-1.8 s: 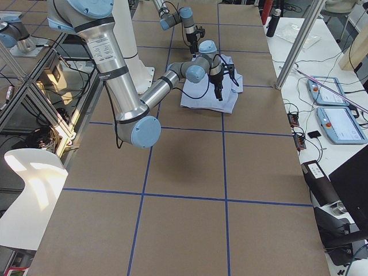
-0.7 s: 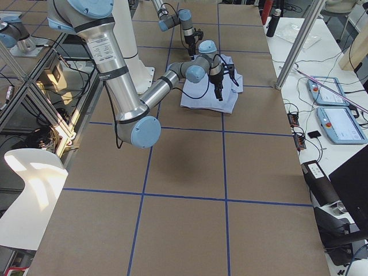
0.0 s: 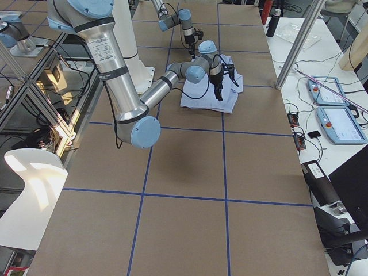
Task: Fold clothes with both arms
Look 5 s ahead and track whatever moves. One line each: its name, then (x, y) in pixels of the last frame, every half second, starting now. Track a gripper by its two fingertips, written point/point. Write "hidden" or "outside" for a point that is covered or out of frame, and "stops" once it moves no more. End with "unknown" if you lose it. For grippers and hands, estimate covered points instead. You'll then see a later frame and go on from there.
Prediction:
light blue shirt: (212, 86) (214, 82) (217, 78) (221, 77) (224, 77) (228, 77) stops
robot's left gripper: (194, 58)/(194, 59) (197, 56)/(197, 57) (218, 51)/(218, 51) (243, 56)/(243, 56) (250, 53)/(249, 56) (242, 47)/(239, 53) (240, 46)/(238, 53) (238, 46)/(236, 52) stops
robot's right gripper: (221, 90)/(221, 101) (221, 90)/(220, 101) (220, 89)/(220, 100) (219, 86)/(219, 97) (215, 80)/(214, 91) (203, 79)/(198, 89) (197, 81)/(191, 90) (199, 83)/(193, 92) (199, 87)/(194, 94) (198, 88)/(197, 89) (198, 85)/(197, 85)

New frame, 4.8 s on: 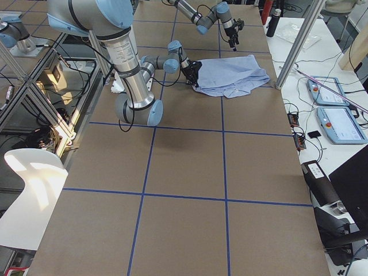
robot's left gripper: (238, 45)/(235, 51) (228, 45)/(226, 49) (198, 48)/(197, 50) (188, 59)/(188, 61) (188, 64)/(189, 67) (187, 65)/(188, 67) (185, 64)/(185, 67) (183, 65)/(184, 68) stops
robot's right gripper: (198, 87)/(198, 87) (195, 82)/(195, 82) stops

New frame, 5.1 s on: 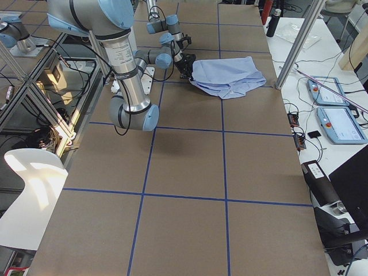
light blue shirt: (226, 78) (215, 79) (204, 80) (201, 81) (205, 81) (209, 82) (213, 83) (215, 83) stops
robot's left gripper: (183, 67)/(183, 67) (178, 55)/(178, 56) (171, 41)/(171, 41) (188, 47)/(188, 47) (208, 47)/(208, 47) (218, 58)/(218, 58) (222, 65)/(222, 65) (224, 64)/(224, 64) (227, 58)/(226, 61) (223, 42)/(220, 49) (218, 22)/(213, 29)
robot's right gripper: (193, 80)/(193, 81) (184, 76)/(184, 76) (173, 66)/(173, 66) (188, 68)/(188, 69) (206, 70)/(205, 70) (219, 76)/(219, 76) (223, 84)/(223, 85) (226, 85)/(226, 85) (231, 83)/(229, 86) (234, 82)/(232, 91) (226, 108)/(228, 121)

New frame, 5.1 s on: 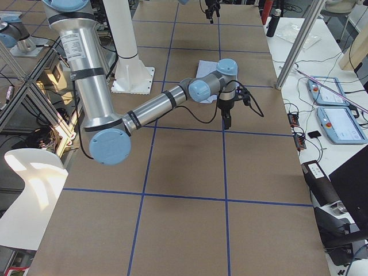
robot's left gripper: (218, 19)/(212, 25) (216, 7)/(211, 13) outside/(207, 4) outside/(197, 3) outside stops
robot's right gripper: (224, 114)/(227, 127) (196, 154)/(200, 171) (173, 168)/(173, 188) stops

